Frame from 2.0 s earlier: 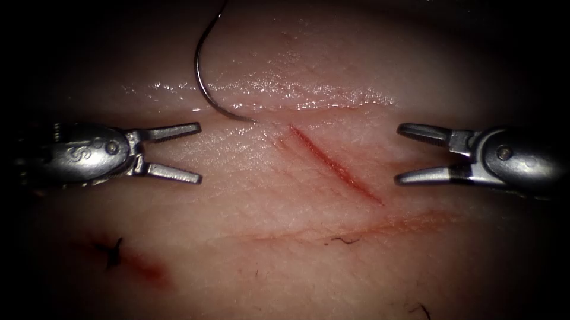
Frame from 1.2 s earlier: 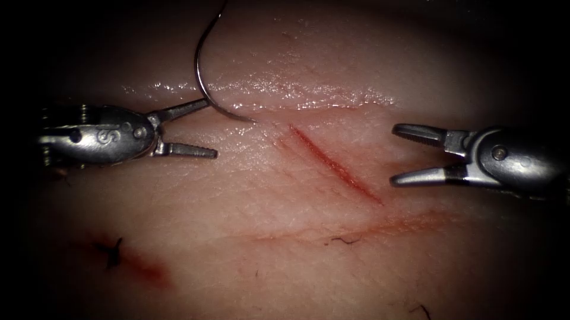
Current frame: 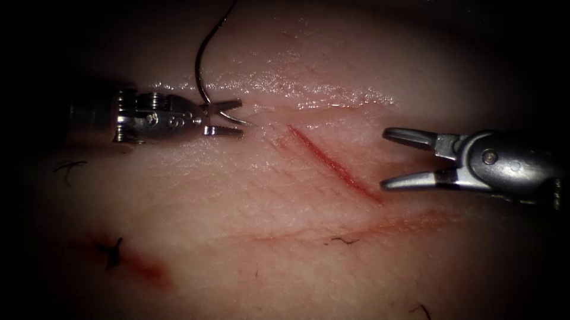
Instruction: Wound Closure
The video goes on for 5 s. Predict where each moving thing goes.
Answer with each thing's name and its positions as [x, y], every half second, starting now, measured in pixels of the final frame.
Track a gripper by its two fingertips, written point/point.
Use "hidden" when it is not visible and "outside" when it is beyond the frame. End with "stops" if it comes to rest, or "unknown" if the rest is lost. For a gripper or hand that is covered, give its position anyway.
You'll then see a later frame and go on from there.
curved suture needle: [207, 94] [194, 90] [201, 119] [242, 148] [270, 172] [288, 191] [296, 203] [307, 192] [312, 177] [316, 162] [315, 152]
black suture thread: [230, 11] [190, 12] [208, 20] [270, 31] [315, 42] [345, 52] [365, 58] [374, 54] [371, 46] [368, 39] [335, 36]
left gripper: [241, 103]/[243, 133] [246, 108]/[247, 120] [253, 143]/[252, 156] [282, 191]/[276, 207] [301, 226]/[293, 243] [313, 251]/[303, 268] [321, 265]/[309, 283] [329, 253]/[318, 272] [329, 223]/[320, 243] [330, 193]/[322, 214] [331, 198]/[325, 214]
right gripper: [383, 133]/[380, 185] [374, 140]/[372, 187] [370, 147]/[369, 176] [358, 131]/[354, 165] [339, 124]/[334, 166] [316, 123]/[313, 175] [302, 123]/[300, 168] [296, 127]/[295, 143] [302, 116]/[299, 129] [308, 104]/[303, 116] [319, 96]/[301, 133]

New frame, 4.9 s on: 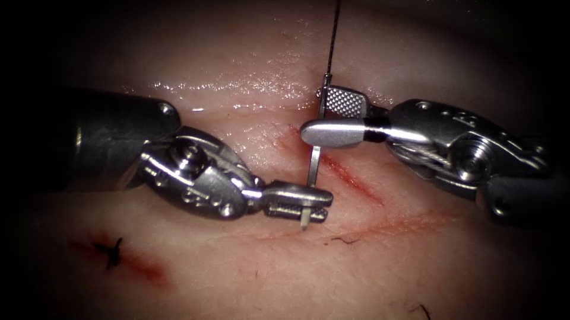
curved suture needle: [316, 153] [310, 150] [314, 155] [312, 159] [346, 137] [365, 111] [370, 94] [365, 86] [360, 82] [353, 90] [340, 110]
black suture thread: [335, 36] [334, 33] [340, 34] [338, 35] [367, 28] [354, 24] [322, 43] [311, 53] [302, 62] [297, 72] [288, 91]
left gripper: [332, 198]/[326, 215] [326, 196]/[321, 212] [329, 201]/[323, 216] [327, 203]/[322, 218] [297, 144]/[285, 218] [284, 124]/[279, 189] [299, 139]/[300, 148] [303, 151]/[304, 159] [305, 160]/[305, 168] [300, 159]/[300, 167] [290, 156]/[290, 165]
right gripper: [320, 95]/[301, 132] [315, 101]/[299, 134] [302, 111]/[293, 136] [289, 117]/[283, 131] [329, 84]/[323, 96] [360, 51]/[348, 64] [360, 38]/[349, 55] [354, 34]/[345, 51] [348, 34]/[339, 50] [339, 46]/[331, 62] [328, 70]/[321, 85]

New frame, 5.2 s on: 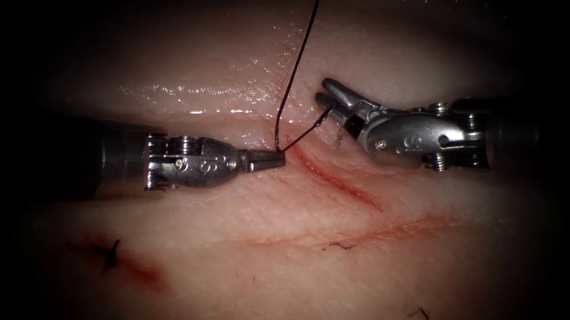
curved suture needle: [334, 121] [317, 144] [310, 156] [306, 162] [302, 166] [300, 167] [301, 169] [303, 170] [302, 169] [299, 171] [299, 175]
black suture thread: [283, 101] [270, 120] [270, 127] [269, 132] [267, 132] [266, 132] [265, 128] [262, 124] stops
left gripper: [285, 155]/[285, 164] [271, 148]/[271, 156] stops
right gripper: [323, 82]/[316, 97] [308, 108]/[301, 123] [305, 122]/[299, 136] [301, 130]/[295, 145] [298, 135]/[292, 149] [297, 138]/[290, 153] [299, 140]/[292, 155] [300, 141]/[292, 156] [298, 143]/[290, 157] [295, 145]/[287, 160] [296, 149]/[288, 164]

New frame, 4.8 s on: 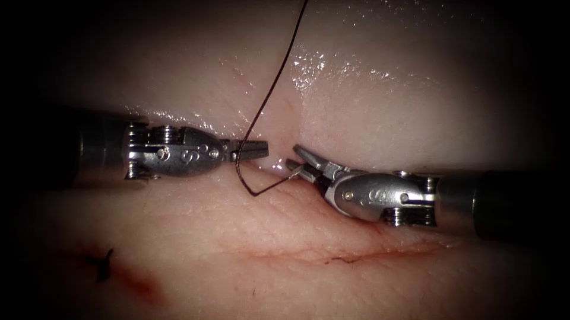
curved suture needle: [297, 173] [303, 177] [306, 178] [313, 178] [320, 178] [329, 178] [336, 177] [340, 170] [343, 163] [343, 157] [334, 156]
black suture thread: [253, 122] [266, 122] [269, 122] [279, 116] [289, 111] [324, 102] [354, 93] [372, 80] [390, 67] [409, 40] [415, 25]
left gripper: [268, 144]/[268, 154] [268, 144]/[268, 154] [268, 145]/[268, 154] [269, 145]/[269, 155] [271, 146]/[271, 156] [290, 171]/[290, 181] [304, 193]/[304, 202] [301, 200]/[301, 209] [298, 207]/[298, 216] [292, 209]/[292, 217] [286, 209]/[286, 218]
right gripper: [294, 148]/[286, 163] [299, 151]/[292, 165] [302, 152]/[295, 166] [309, 151]/[301, 166] [316, 150]/[307, 165] [327, 146]/[317, 161] [336, 141]/[326, 155] [341, 132]/[330, 146] [346, 123]/[334, 137] [345, 114]/[335, 123] [336, 114]/[326, 122]

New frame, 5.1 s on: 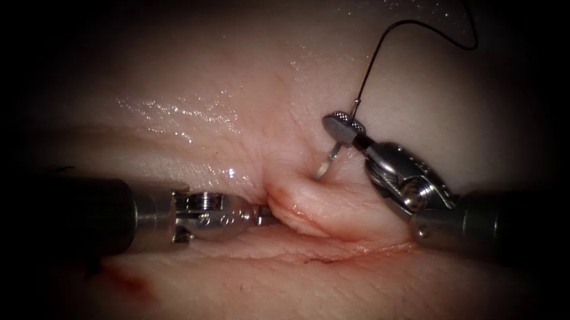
curved suture needle: [331, 156] [319, 163] [311, 177] [290, 193] [264, 219] [275, 215] [310, 176] [337, 143] [341, 138] stops
black suture thread: [416, 23] [396, 22] [371, 28] [338, 41] [296, 62] [273, 72] [348, 38] [415, 9] [426, 15] stops
left gripper: [285, 209]/[285, 218] [280, 212]/[280, 221] [274, 215]/[274, 223] [267, 216]/[267, 225] [265, 214]/[265, 223] [265, 208]/[265, 218] [257, 203]/[255, 213] [273, 193]/[269, 207] [302, 177]/[294, 204] [322, 166]/[313, 197] [330, 173]/[327, 187]
right gripper: [333, 115]/[324, 122] [319, 124]/[309, 129] [311, 136]/[301, 140] [291, 148]/[280, 151] [267, 168]/[251, 175] [274, 162]/[251, 177] [317, 143]/[295, 161] [355, 129]/[338, 146] [356, 133]/[340, 150] [358, 134]/[342, 152] [358, 137]/[342, 154]

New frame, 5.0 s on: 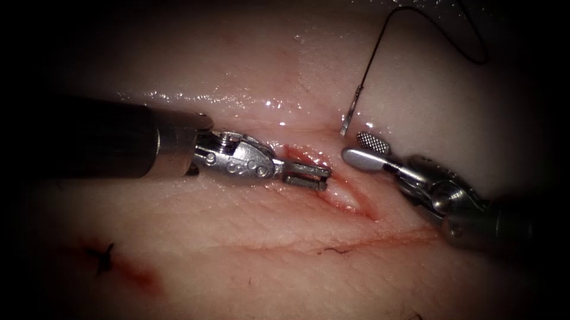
curved suture needle: [343, 136] [335, 139] [322, 174] [296, 219] [290, 205] [292, 169] [313, 116] [331, 87] [345, 140] [357, 169] [360, 175]
black suture thread: [427, 14] [404, 21] [402, 54] [413, 94] [400, 97] [380, 106] [365, 114] [359, 113] [358, 88] [364, 89] [366, 91]
left gripper: [330, 173]/[327, 187] [322, 169]/[317, 184] [308, 183]/[302, 198] [281, 215]/[273, 229] [265, 212]/[256, 229] [263, 183]/[256, 205] [293, 136]/[291, 157] [319, 111]/[318, 134] [340, 181]/[338, 198] [349, 212]/[346, 227] [351, 217]/[347, 233]
right gripper: [358, 137]/[342, 154] [354, 140]/[338, 157] [350, 146]/[338, 161] [352, 147]/[343, 160] [360, 156]/[354, 167] [367, 162]/[363, 172] [373, 152]/[370, 168] [379, 142]/[373, 164] [393, 138]/[384, 162] [378, 139]/[366, 160] [357, 144]/[345, 164]

